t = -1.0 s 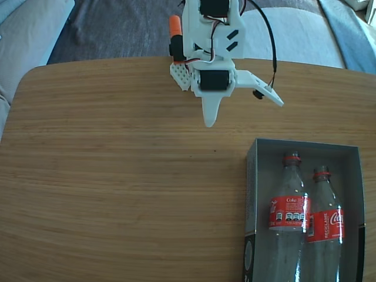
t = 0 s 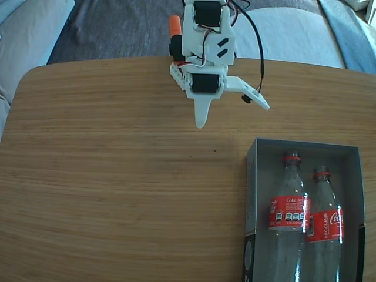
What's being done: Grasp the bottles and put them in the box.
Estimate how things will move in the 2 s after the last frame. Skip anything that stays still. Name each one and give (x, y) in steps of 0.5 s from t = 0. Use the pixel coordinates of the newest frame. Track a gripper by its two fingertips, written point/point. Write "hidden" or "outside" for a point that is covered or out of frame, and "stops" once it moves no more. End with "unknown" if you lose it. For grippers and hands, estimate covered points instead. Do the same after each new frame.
gripper: (201, 126)/(201, 126) (193, 128)/(193, 128) stops

